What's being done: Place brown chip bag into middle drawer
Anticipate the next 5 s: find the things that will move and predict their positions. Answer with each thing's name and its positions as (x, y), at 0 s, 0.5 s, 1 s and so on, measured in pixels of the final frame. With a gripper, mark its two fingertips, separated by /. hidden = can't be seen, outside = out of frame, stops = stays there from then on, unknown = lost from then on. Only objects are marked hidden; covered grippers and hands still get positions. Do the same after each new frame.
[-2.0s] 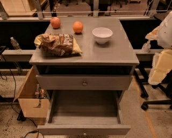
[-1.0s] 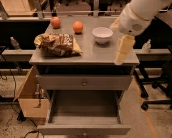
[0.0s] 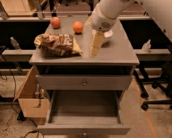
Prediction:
brown chip bag: (57, 45) (57, 45) (57, 45) (57, 44) (56, 44) (55, 42) (52, 37) (50, 32) (53, 40) (57, 50) (59, 57)
robot gripper with yellow fingers: (92, 57)/(85, 24) (75, 53)/(71, 22) (64, 50)/(63, 23) (59, 49)/(58, 27) (57, 47)/(56, 35) (55, 43)/(55, 38) (55, 33)/(53, 30) (54, 26)/(52, 23) (58, 33)/(55, 30) (62, 43)/(59, 40) (65, 50)/(61, 47)

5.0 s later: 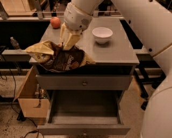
brown chip bag: (59, 57) (59, 62) (59, 65) (60, 64) (60, 70) (60, 77) (58, 84) (60, 87) (64, 94) (67, 100) (69, 102)
robot gripper with yellow fingers: (65, 50)/(61, 47) (66, 55)/(61, 53) (65, 57)/(60, 55) (67, 56)/(61, 53) (67, 62)/(62, 59) (67, 70)/(62, 67) (64, 78)/(61, 75) (66, 82)/(63, 79) (70, 89)/(67, 86) (73, 96)/(70, 93) (74, 99)/(71, 96)

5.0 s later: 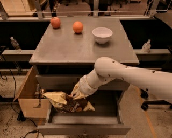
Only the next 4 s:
brown chip bag: (69, 102) (70, 103) (74, 103) (76, 102) (75, 102) (75, 103) (76, 103) (74, 115) (74, 115)
robot gripper with yellow fingers: (74, 99)/(71, 96) (75, 100)/(73, 97) (78, 101)/(76, 98) (80, 101)/(78, 97) (80, 101)/(78, 98) (79, 102)/(78, 99) (79, 102)/(78, 99) (80, 109)/(77, 92) (84, 116)/(76, 86)

